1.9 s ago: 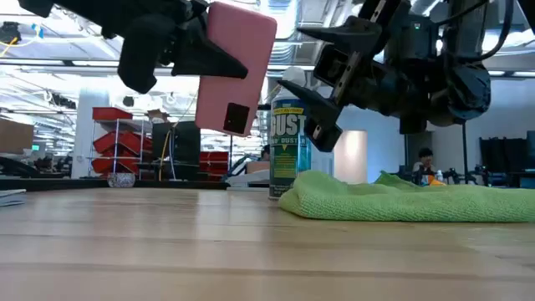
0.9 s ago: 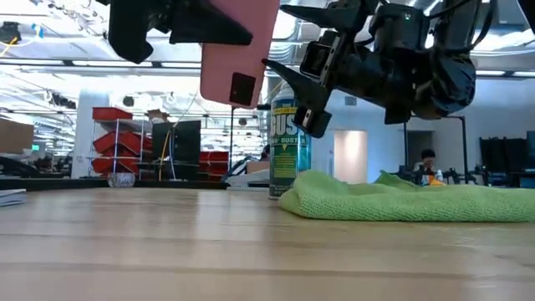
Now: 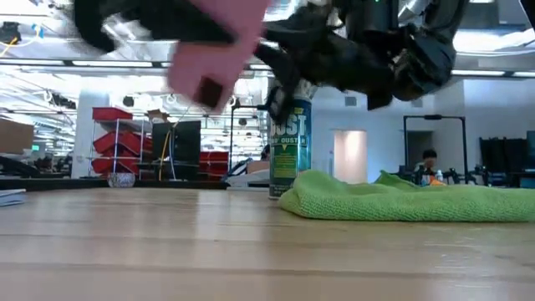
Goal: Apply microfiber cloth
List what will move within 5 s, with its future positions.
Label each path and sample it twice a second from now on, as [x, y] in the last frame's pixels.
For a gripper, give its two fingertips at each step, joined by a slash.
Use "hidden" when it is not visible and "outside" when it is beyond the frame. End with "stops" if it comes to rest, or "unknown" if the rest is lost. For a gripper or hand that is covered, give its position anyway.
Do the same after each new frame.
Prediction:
pink smartphone: [221, 42] [226, 51] [208, 77] [191, 96] [181, 116] [193, 136] [195, 136] [196, 137] [196, 138] [200, 142] [202, 178]
left gripper: [236, 39]/[231, 41] [242, 53]/[237, 54] [225, 84]/[219, 84] [209, 99]/[204, 98] [199, 117]/[195, 116] [213, 137]/[208, 135] [215, 128]/[209, 126] [219, 110]/[213, 107] [221, 90]/[223, 84] [218, 89]/[220, 84] [222, 82]/[222, 78]
right gripper: [257, 28]/[247, 46] [250, 56]/[248, 60] [278, 59]/[281, 62] [324, 65]/[326, 68] [360, 71]/[362, 74] [356, 75]/[357, 78] stops

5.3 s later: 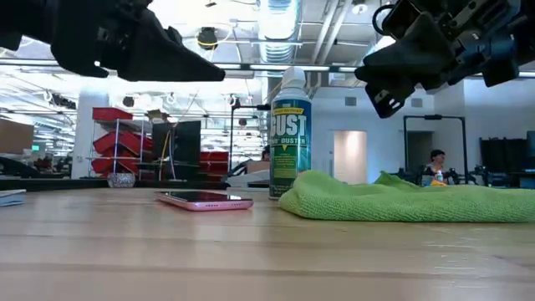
pink smartphone: [204, 200] [204, 200] [204, 200] [204, 200] [204, 200] [204, 200] [204, 200] [204, 200] [203, 200] [197, 199] [191, 198]
left gripper: [224, 77]/[224, 74] [201, 123]/[201, 120] [159, 132]/[159, 129] [159, 136]/[159, 133] [138, 146]/[139, 134] [124, 155]/[125, 146] [124, 170]/[128, 159] [127, 186]/[135, 171] [130, 198]/[141, 181] [132, 199]/[145, 181] [140, 198]/[152, 181]
right gripper: [354, 72]/[356, 75] [313, 117]/[315, 120] [313, 124]/[314, 127] [306, 120]/[307, 124] [265, 140]/[267, 143] [259, 151]/[261, 155] [257, 164]/[259, 167] [254, 178]/[256, 181] [249, 190]/[251, 194] [238, 197]/[241, 200] [229, 201]/[232, 204]

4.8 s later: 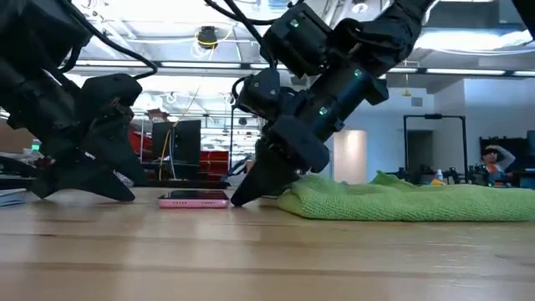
pink smartphone: [194, 198] [186, 198] [185, 198] [184, 198] [178, 197] [177, 193] [178, 188] [178, 184] [177, 183] [174, 180] [171, 177]
left gripper: [134, 199]/[147, 181] [150, 198]/[162, 181] [160, 195]/[172, 179] [157, 196]/[174, 179] [156, 195]/[174, 179] [157, 193]/[176, 178] [159, 192]/[177, 176] [163, 189]/[182, 174] [168, 180]/[182, 169] [170, 170]/[179, 163] [169, 164]/[177, 158]
right gripper: [232, 201]/[234, 204] [226, 201]/[229, 204] [227, 196]/[230, 199] [225, 193]/[227, 196] [216, 197]/[219, 201] [210, 198]/[213, 202] [205, 199]/[208, 202] [202, 199]/[205, 202] [210, 200]/[213, 203] stops

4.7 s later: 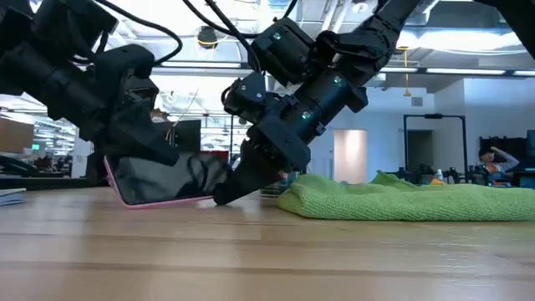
pink smartphone: [172, 179] [170, 175] [169, 172] [170, 166] [174, 158] [178, 150] [180, 136] [174, 127] [176, 124] [182, 118] [186, 114]
left gripper: [171, 167]/[178, 161] [169, 163]/[176, 156] [167, 158]/[174, 152] [167, 155]/[173, 149] [168, 152]/[174, 147] [170, 149]/[174, 145] [171, 136]/[174, 135] [166, 129]/[169, 128] [168, 129]/[172, 128] [175, 122]/[178, 122] [179, 118]/[182, 118]
right gripper: [213, 199]/[217, 204] [212, 199]/[216, 204] [210, 199]/[214, 203] [208, 179]/[212, 183] [206, 145]/[209, 149] [204, 111]/[206, 115] [200, 53]/[204, 58] [215, 36]/[220, 43] [255, 34]/[260, 40] [300, 83]/[303, 86] [321, 114]/[325, 117]

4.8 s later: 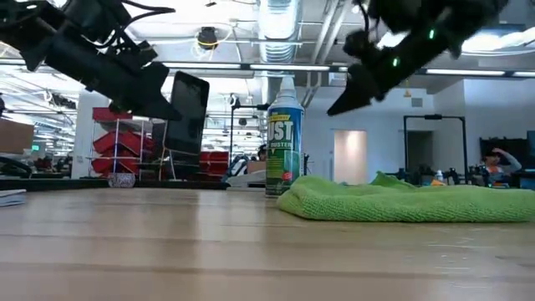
pink smartphone: [186, 114] [186, 115] [186, 116] [186, 117] [192, 109] [201, 100] [225, 99] [242, 106] stops
air duster spray can: [285, 139] [283, 138] [281, 137] [279, 134] [277, 129] [276, 128] [276, 128] [276, 128] [276, 128] [274, 128] [271, 128]
left gripper: [179, 118]/[182, 118] [179, 119]/[182, 119] [178, 119]/[182, 119] [178, 120]/[181, 120] [186, 112]/[189, 113] [194, 103]/[197, 104] [219, 101]/[222, 102] [236, 109]/[239, 110] stops
right gripper: [327, 112]/[329, 115] [311, 116]/[318, 121] [295, 120]/[307, 127] [284, 120]/[300, 129] [285, 105]/[298, 117] [295, 77]/[302, 84] [302, 58]/[305, 61] [292, 53]/[295, 56] [284, 49]/[287, 53] [284, 52]/[288, 56] [285, 61]/[290, 65]

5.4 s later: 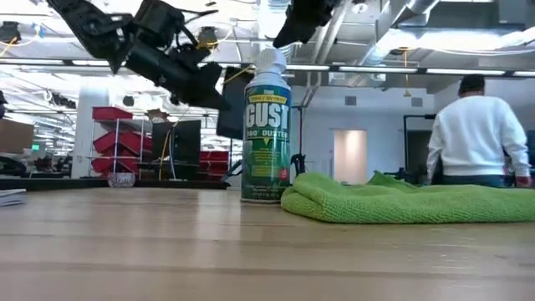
pink smartphone: [237, 104] [200, 101] [186, 99] [184, 96] stops
left gripper: [228, 107]/[232, 108] [193, 105]/[196, 105] [180, 103]/[184, 104] [178, 100]/[181, 101] stops
right gripper: [273, 43]/[276, 47] [268, 43]/[271, 47] [263, 41]/[266, 45] [263, 44]/[267, 47] [261, 48]/[265, 51] [254, 49]/[257, 52] [248, 50]/[252, 54] [249, 51]/[253, 55] [250, 52]/[253, 56] stops

